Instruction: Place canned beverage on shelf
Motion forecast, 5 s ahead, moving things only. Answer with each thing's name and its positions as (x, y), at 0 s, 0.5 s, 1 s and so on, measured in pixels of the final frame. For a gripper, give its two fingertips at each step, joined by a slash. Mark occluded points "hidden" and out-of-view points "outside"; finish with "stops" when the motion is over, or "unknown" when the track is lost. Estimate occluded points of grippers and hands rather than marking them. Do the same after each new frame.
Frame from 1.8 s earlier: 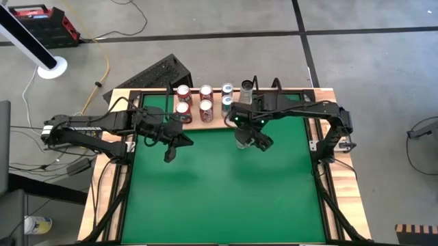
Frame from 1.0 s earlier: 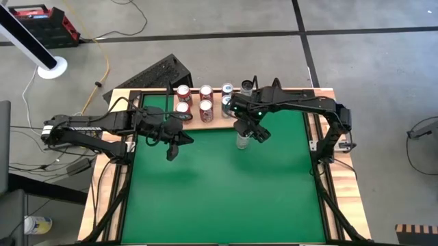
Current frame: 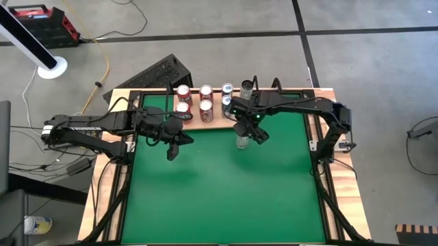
silver can with black top: (242, 136) (244, 139) (242, 139) (241, 141) (240, 142) stops
robot's right gripper: (249, 138)/(240, 126) (249, 140)/(248, 128) (241, 140)/(247, 130) (240, 142)/(246, 131) (241, 144)/(245, 131) (240, 144)/(244, 131) (242, 148)/(241, 134) stops

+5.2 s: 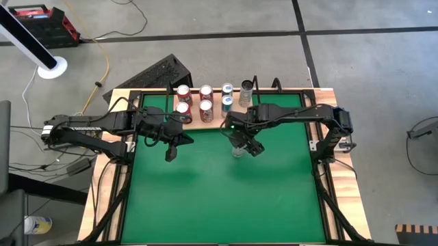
silver can with black top: (238, 145) (238, 145) (238, 145) (238, 145) (239, 145) (244, 135) (247, 122) (246, 112) (245, 108) stops
robot's right gripper: (244, 149)/(235, 134) (244, 150)/(234, 136) (245, 149)/(235, 136) (245, 149)/(235, 136) (243, 147)/(236, 137) (249, 140)/(243, 128) (250, 125)/(247, 113) (250, 113)/(247, 102) stops

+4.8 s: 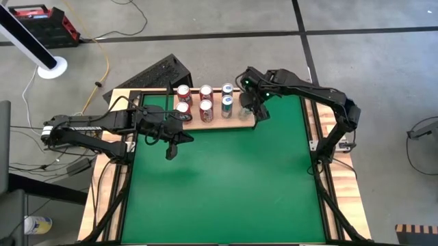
robot's right gripper: (249, 111)/(246, 99) (249, 112)/(246, 100) (250, 112)/(247, 101) (251, 113)/(248, 100) (250, 110)/(247, 97) (249, 107)/(246, 93) (250, 115)/(249, 102) (241, 114)/(241, 110) (243, 110)/(243, 109) stops

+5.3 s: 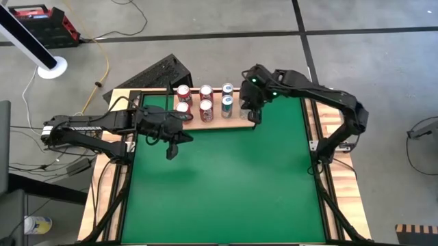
robot's left gripper: (193, 139)/(193, 139) (190, 132)/(190, 132) (180, 126)/(180, 126) (170, 125)/(170, 125) (174, 131)/(174, 131) (174, 137)/(174, 137) (177, 140)/(177, 140) (177, 147)/(177, 147) stops
robot's right gripper: (241, 108)/(241, 108) (254, 117)/(254, 117) (261, 124)/(261, 123) (271, 123)/(271, 123) (271, 128)/(271, 128) (275, 136)/(275, 135) (273, 142)/(273, 141) stops

